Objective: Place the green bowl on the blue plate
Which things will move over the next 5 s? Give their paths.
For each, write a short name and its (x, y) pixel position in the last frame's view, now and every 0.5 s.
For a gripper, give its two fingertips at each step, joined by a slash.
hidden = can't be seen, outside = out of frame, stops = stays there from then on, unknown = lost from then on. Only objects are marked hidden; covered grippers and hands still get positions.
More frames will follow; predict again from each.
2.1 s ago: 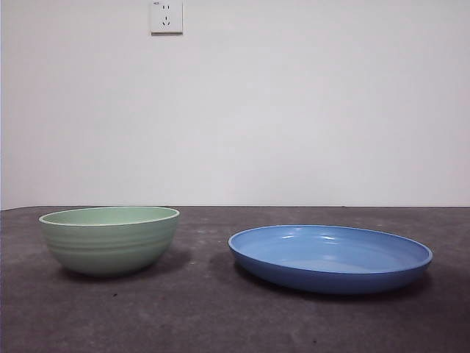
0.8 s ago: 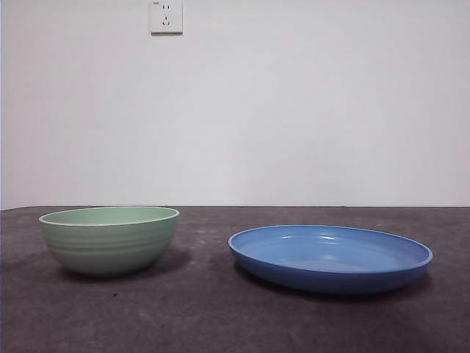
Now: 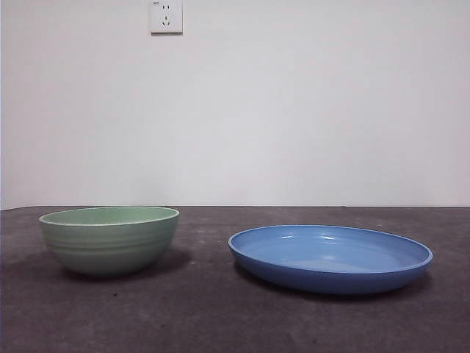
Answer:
green bowl: (109, 240) (109, 240) (109, 240) (109, 240) (109, 240) (109, 240) (109, 240) (109, 239) (112, 215) (247, 175) (319, 219)
left gripper: outside outside outside outside (0, 68)/(65, 39) (6, 166)/(79, 134) (16, 242)/(90, 210) (39, 247)/(71, 235) (51, 216)/(61, 214) (191, 171)/(199, 170) (258, 209)/(266, 208)

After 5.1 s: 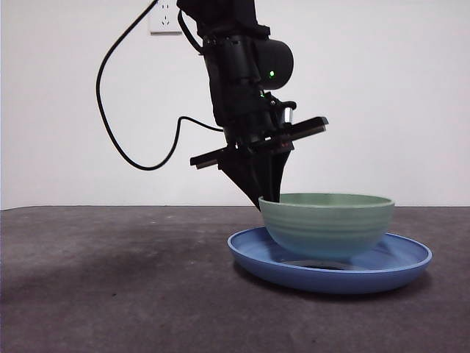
green bowl: (326, 226) (325, 235) (325, 235) (325, 235) (325, 235) (325, 235) (325, 235) (325, 235) (325, 235) (324, 235) (308, 215)
blue plate: (330, 259) (330, 259) (330, 259) (330, 259) (330, 259) (330, 259) (330, 259) (330, 259) (330, 259) (329, 259) (314, 237)
left gripper: (264, 215)/(272, 215) (258, 219)/(284, 215) (233, 153)/(289, 134) outside outside outside outside outside outside outside outside
right gripper: outside outside outside outside outside outside (413, 38)/(469, 63) (406, 127)/(459, 151) (397, 225)/(444, 248) (394, 251)/(419, 262) (385, 237)/(395, 238)

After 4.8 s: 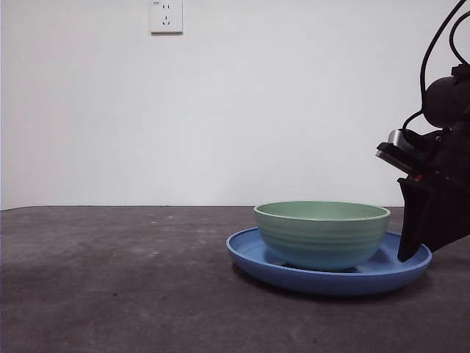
green bowl: (322, 235) (283, 180) (204, 183) (204, 225) (204, 236) stops
blue plate: (328, 260) (289, 201) (206, 206) (206, 248) (206, 260) stops
right gripper: (401, 261)/(411, 263) (357, 196)/(366, 196) (284, 202)/(292, 204) (284, 245)/(292, 246) (302, 184)/(351, 204) outside outside outside outside outside outside

